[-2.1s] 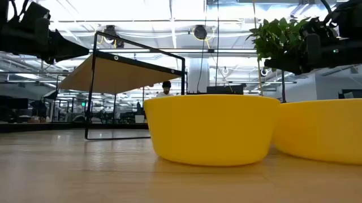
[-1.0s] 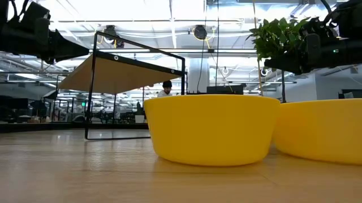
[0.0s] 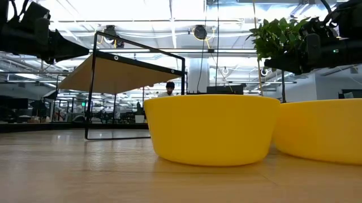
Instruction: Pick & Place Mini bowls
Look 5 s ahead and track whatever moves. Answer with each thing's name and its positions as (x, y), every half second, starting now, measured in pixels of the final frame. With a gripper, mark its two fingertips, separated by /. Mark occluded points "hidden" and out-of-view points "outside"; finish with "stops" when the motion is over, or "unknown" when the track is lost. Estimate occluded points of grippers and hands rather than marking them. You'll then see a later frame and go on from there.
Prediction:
robot's left gripper: (89, 51)/(90, 50) (89, 51)/(90, 50) (89, 51)/(90, 50) (89, 51)/(90, 50) (89, 51)/(90, 50) (89, 51)/(90, 50) (89, 52)/(90, 50) (89, 52)/(90, 50) (89, 48)/(90, 47) (89, 43)/(90, 41) (99, 29)/(102, 23)
robot's right gripper: (266, 75)/(266, 75) (266, 75)/(266, 75) (266, 75)/(266, 75) (266, 75)/(266, 75) (265, 63)/(265, 63) (263, 67)/(266, 70) (276, 108)/(289, 104) (280, 120)/(293, 116) (287, 131)/(296, 129) (270, 110)/(270, 110) (245, 58)/(245, 58)

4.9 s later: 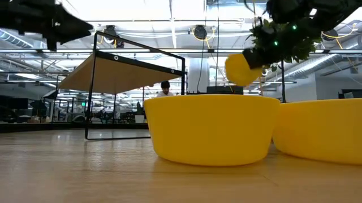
yellow mini bowl: (243, 69) (221, 58) (199, 46) (176, 35) (169, 28) (166, 35) (139, 16) (120, 6) (126, 24) (104, 53) (96, 63)
robot's left gripper: (93, 31)/(94, 26) (136, 25)/(150, 23) (167, 25)/(181, 24) (146, 22)/(161, 23) (150, 28)/(163, 31) (154, 33)/(155, 33) (129, 11)/(129, 11) outside (112, 33)/(112, 33) (90, 65)/(90, 65) (87, 70)/(87, 70)
robot's right gripper: (250, 67)/(250, 67) (229, 41)/(229, 41) (215, 26)/(215, 26) (185, 30)/(185, 30) (178, 24)/(178, 24) (178, 29)/(178, 29) (179, 39)/(187, 34) (196, 44)/(204, 41) (205, 40)/(213, 38) (208, 45)/(217, 43) (209, 47)/(217, 45)

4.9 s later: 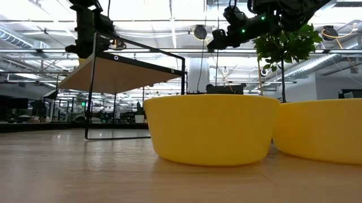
green bowl with speckled interior: hidden hidden hidden hidden hidden hidden hidden hidden hidden (225, 36) (207, 23)
robot's left gripper: (87, 70)/(87, 70) (86, 70)/(86, 70) (82, 71)/(89, 69) (115, 31)/(119, 25) (153, 19)/(150, 11) (162, 20)/(158, 18) (162, 21)/(158, 19) (162, 21)/(158, 19) (162, 21)/(159, 19) (168, 8)/(166, 4) (184, 19)/(187, 19)
robot's right gripper: (209, 46)/(217, 45) (209, 48)/(217, 46) (208, 49)/(217, 47) (220, 42)/(226, 43) (277, 71)/(283, 76) (313, 102)/(322, 106) (320, 121)/(330, 125) (317, 122)/(321, 124) (281, 91)/(281, 91) (231, 27)/(231, 27) (219, 15)/(219, 15)

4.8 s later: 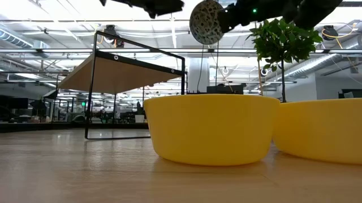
green bowl with speckled interior: (208, 22) (206, 23) (204, 25) (203, 27) (197, 35) (196, 31) (193, 28) (190, 28) (174, 17) (141, 16) (128, 23)
robot's left gripper: (182, 9)/(183, 6) (185, 20)/(189, 20) (179, 22)/(184, 24) (178, 33)/(183, 34) (168, 44)/(172, 48) (173, 39)/(177, 42) (179, 24)/(184, 25) (176, 26)/(179, 27) (166, 15)/(166, 15) (135, 21)/(135, 21) (122, 36)/(122, 36)
robot's right gripper: (219, 17)/(219, 17) (219, 17)/(219, 17) (221, 25)/(221, 25) (213, 26)/(213, 26) (207, 33)/(207, 33) (206, 31)/(206, 31) (205, 28)/(205, 28) (202, 28)/(202, 29) (198, 50)/(206, 50) (218, 58)/(225, 56) (239, 53)/(245, 54)

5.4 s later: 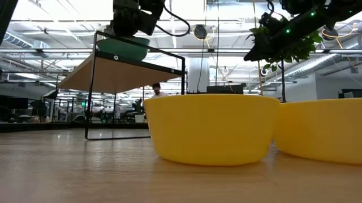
robot's left gripper: (120, 56)/(120, 56) (121, 59)/(121, 55) (139, 37)/(139, 30) outside outside outside outside stops
robot's right gripper: (244, 59)/(251, 59) (244, 58)/(250, 58) (244, 58)/(250, 58) (238, 19)/(234, 30) outside (333, 35)/(316, 52) (319, 94)/(317, 99) (325, 112)/(322, 112) (252, 63)/(261, 67) (244, 106)/(255, 108) (247, 118)/(256, 121)

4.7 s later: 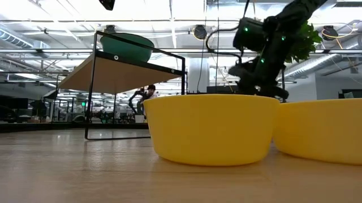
green bowl with speckled interior: hidden hidden hidden (212, 89) (202, 63) (196, 39) (194, 26) (192, 21) (182, 21) (159, 4) (147, 0)
robot's left gripper: outside outside outside (151, 17)/(151, 17) (161, 32)/(165, 35) (172, 12)/(177, 10) (173, 22)/(179, 20) (177, 23)/(183, 20) (174, 23)/(175, 23) (160, 2)/(161, 2) outside
robot's right gripper: (238, 111)/(250, 115) (243, 118)/(250, 120) (239, 115)/(239, 115) (220, 80)/(220, 80) (213, 50)/(213, 49) (209, 27)/(209, 27) (208, 20)/(208, 20) (205, 15)/(205, 15) (199, 18)/(201, 18) (218, 52)/(225, 49) (247, 49)/(254, 48)

